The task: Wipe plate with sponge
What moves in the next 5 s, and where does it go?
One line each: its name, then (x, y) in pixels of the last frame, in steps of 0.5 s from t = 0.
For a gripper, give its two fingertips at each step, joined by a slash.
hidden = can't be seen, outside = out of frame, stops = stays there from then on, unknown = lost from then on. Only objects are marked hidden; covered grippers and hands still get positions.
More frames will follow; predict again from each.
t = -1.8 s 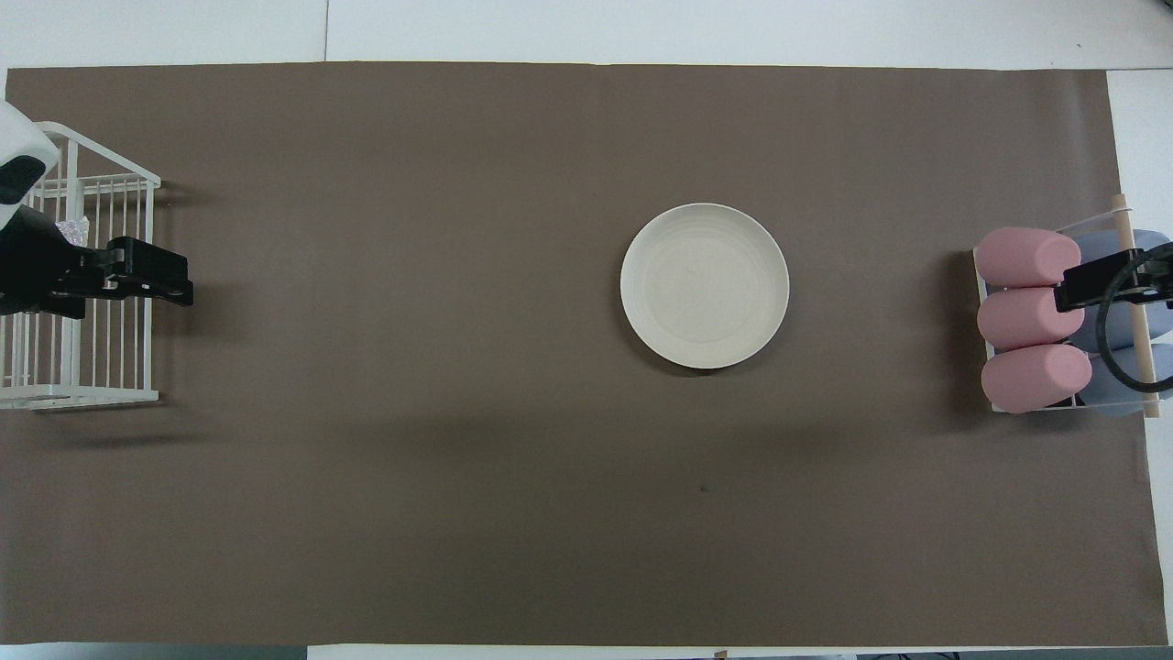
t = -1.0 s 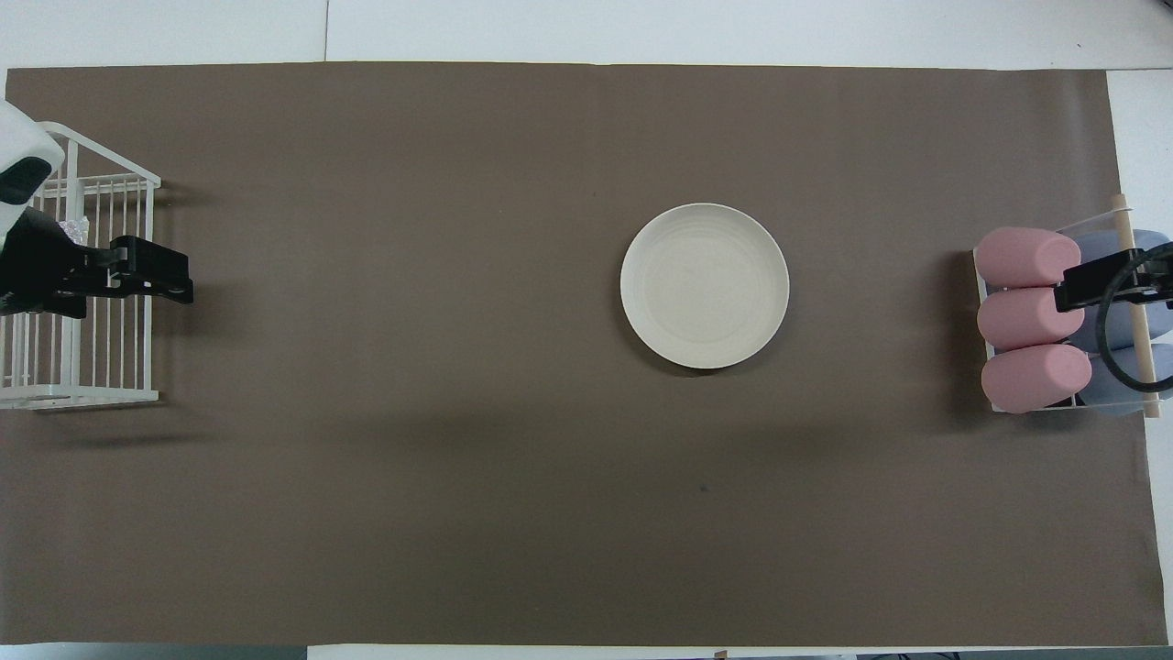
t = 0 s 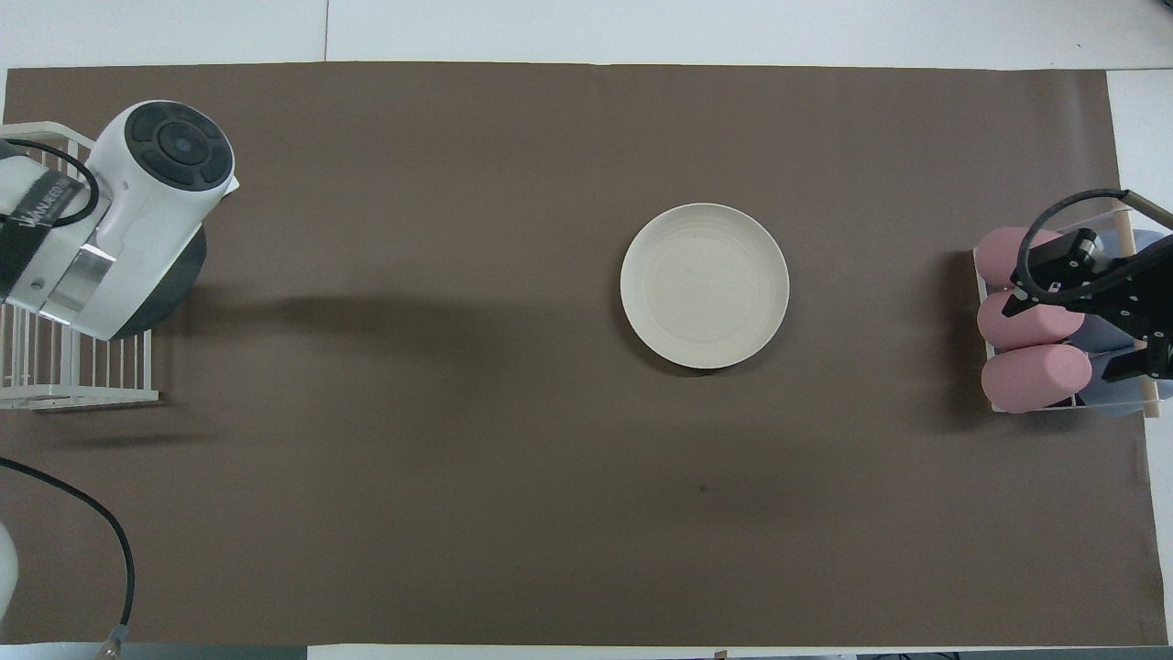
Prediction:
silver mesh sponge: hidden (44, 249) (44, 249) (38, 252) (96, 290) (186, 323) (294, 340) (416, 394) (494, 452) stops
robot's left gripper: (141, 251)/(42, 234) (105, 227)/(11, 204) (68, 223)/(35, 216) (52, 217)/(49, 216) (67, 234)/(62, 234) (176, 272)/(172, 273) (332, 282)/(330, 284) (427, 370)/(426, 371) (466, 402)/(465, 403) stops
robot's right gripper: (1105, 368)/(1010, 308) (966, 425)/(899, 332) (914, 444)/(861, 343) (902, 449)/(852, 347) (865, 463)/(818, 359) (779, 453)/(760, 343) (666, 467)/(671, 359) (644, 476)/(648, 369) (567, 499)/(568, 395) (520, 526)/(518, 427) (516, 504)/(515, 442)

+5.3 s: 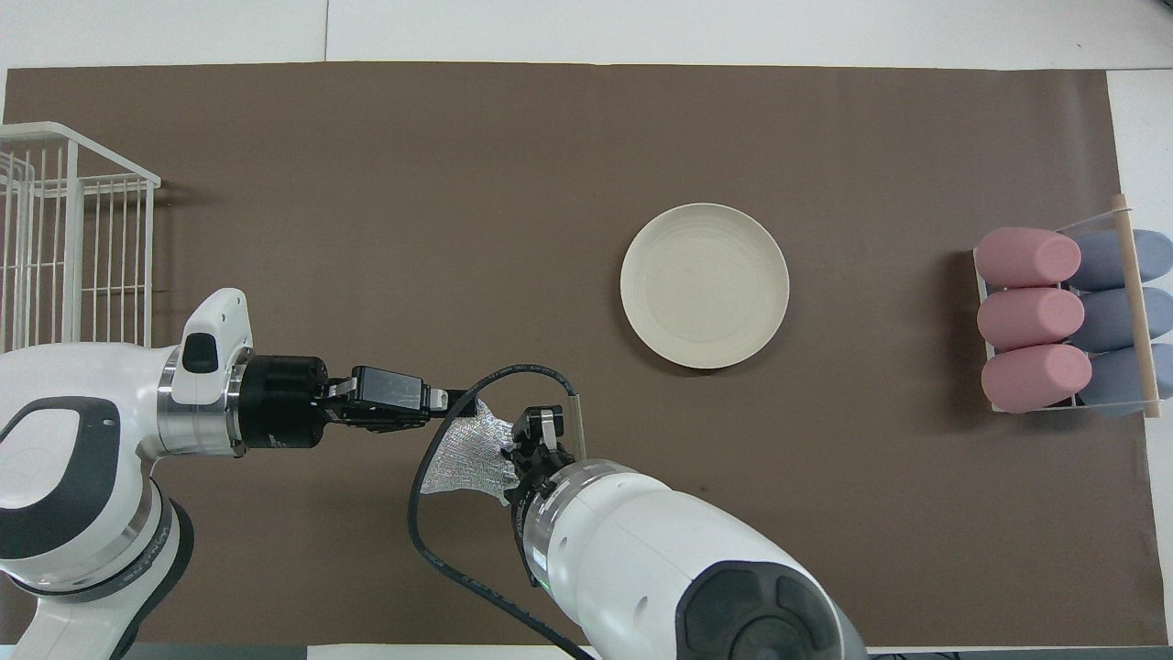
silver mesh sponge: (482, 455) (478, 455) (478, 455) (489, 445) (582, 370) (653, 322) (668, 317) (680, 312) (721, 291) (662, 302) (687, 289)
robot's left gripper: (472, 401)/(472, 402) (471, 401)/(471, 402) (470, 402)/(470, 406) (454, 392)/(453, 418) (453, 392)/(451, 420) (441, 412)/(422, 433) (364, 426)/(320, 433) (259, 397)/(192, 395) (227, 391)/(155, 388) stops
robot's right gripper: (513, 478)/(512, 458) (512, 467)/(512, 465) (513, 467)/(513, 465) (525, 471)/(524, 469) (626, 379)/(626, 378) (688, 305)/(688, 303) (689, 322)/(689, 321) (715, 296)/(714, 295) (744, 285)/(743, 284) (675, 301)/(674, 300) (733, 274)/(732, 273)

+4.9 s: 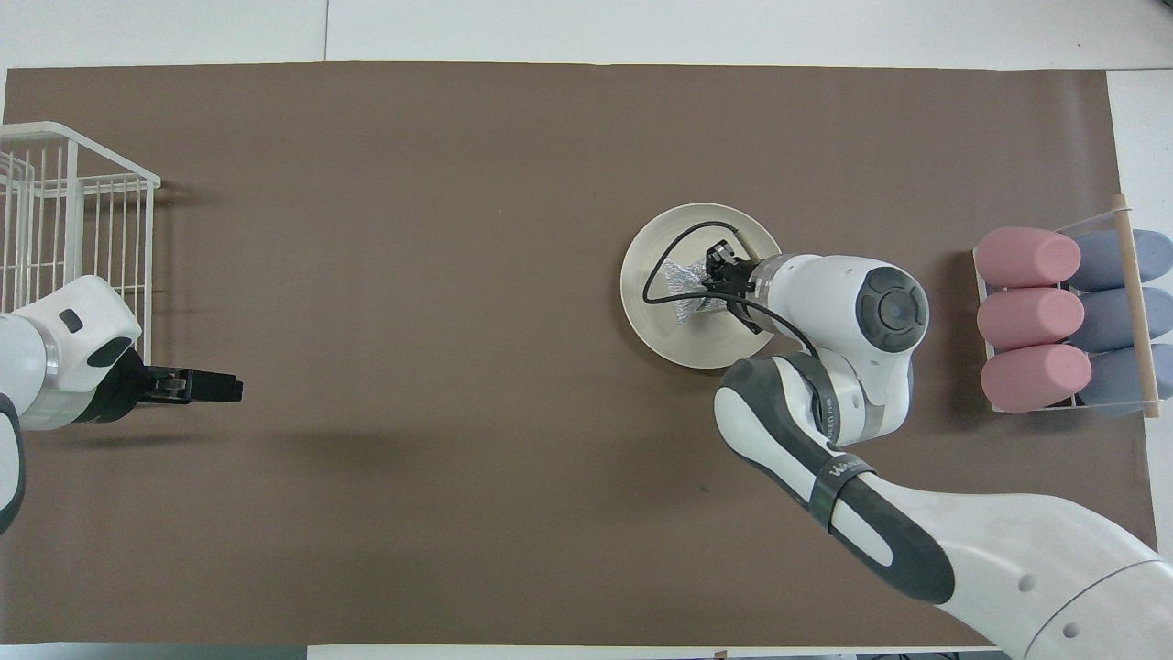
silver mesh sponge: (691, 288) (670, 296) (650, 304) (636, 306) (609, 368) (574, 418) (552, 433) (543, 433) stops
robot's left gripper: (232, 389)/(160, 388) (232, 389)/(160, 388) (232, 389)/(160, 389) (233, 389)/(160, 389) (307, 371)/(252, 391) (359, 346)/(335, 383) (409, 367)/(394, 392) (519, 408)/(486, 415) (535, 424)/(500, 424) (533, 428)/(526, 428) (521, 429)/(519, 429)
robot's right gripper: (713, 281)/(712, 280) (731, 275)/(731, 274) (654, 309)/(653, 307) (648, 297)/(647, 296) (643, 346)/(642, 345) (602, 435)/(602, 433) (600, 429)/(600, 427) (588, 429)/(587, 427) (588, 429)/(587, 427) (588, 429)/(588, 427) (596, 436)/(590, 421)

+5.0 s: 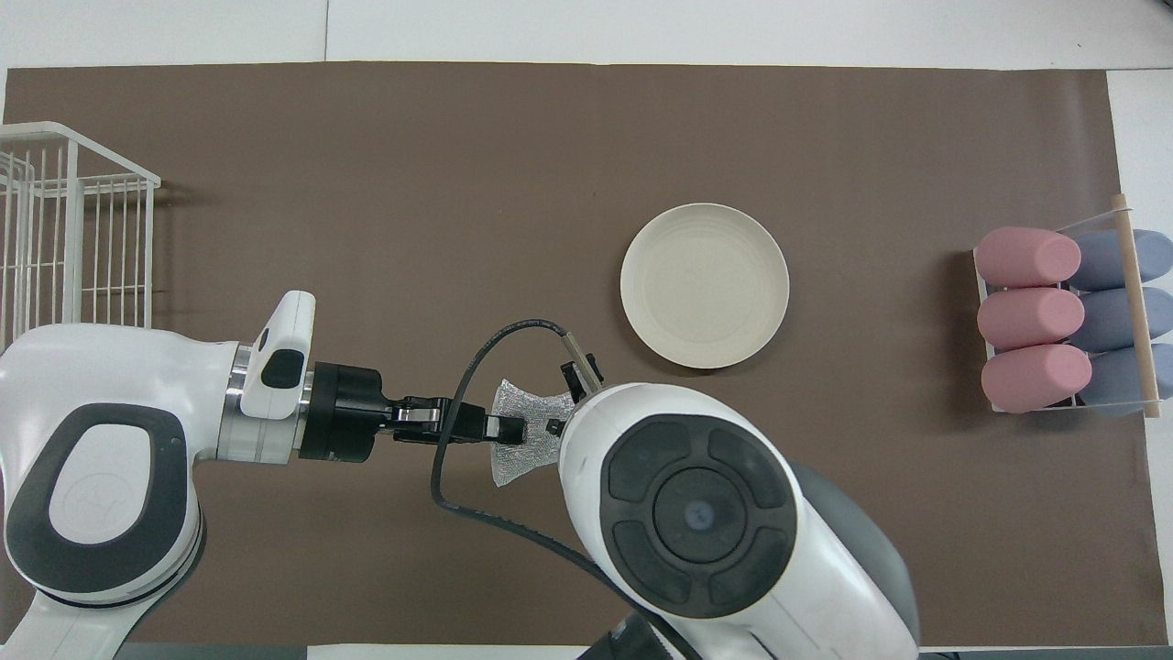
silver mesh sponge: (539, 433) (496, 429) (438, 423) (286, 394) hidden hidden hidden (40, 257) (40, 257) (40, 257) hidden
robot's left gripper: (519, 429)/(518, 429) (472, 426)/(470, 427) (362, 416)/(359, 416) (273, 379)/(270, 380) (113, 314)/(109, 314) (6, 251)/(2, 250) (38, 249)/(34, 249) (27, 253)/(23, 253) (38, 249)/(28, 249) (80, 247)/outside (106, 250)/(12, 249)
robot's right gripper: (604, 439)/(594, 416) (832, 413)/(751, 352) (1010, 359)/(907, 335) (1106, 324)/(1003, 328) (1145, 303)/(1044, 305) (1154, 318)/(1053, 319) (1157, 316)/(1056, 316) (1160, 304)/(1059, 304) stops

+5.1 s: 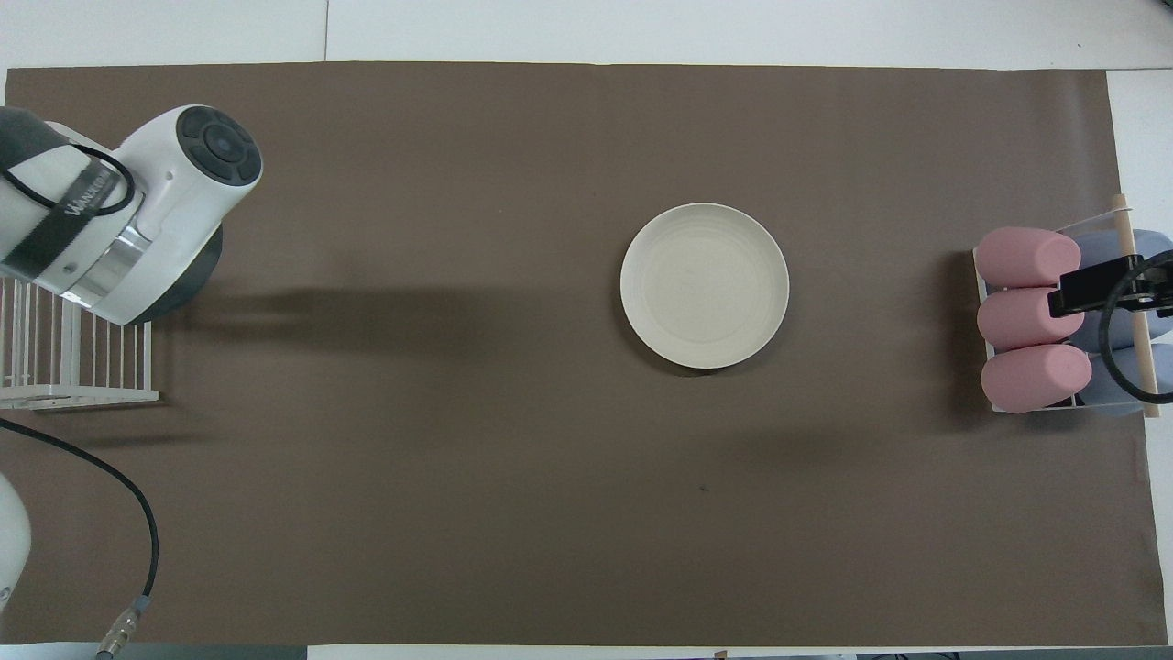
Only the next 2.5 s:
robot's left gripper: (105, 252)/(7, 252) (86, 247)/outside (139, 278)/(34, 305) (159, 332)/(58, 348) (165, 311)/(63, 325) unknown

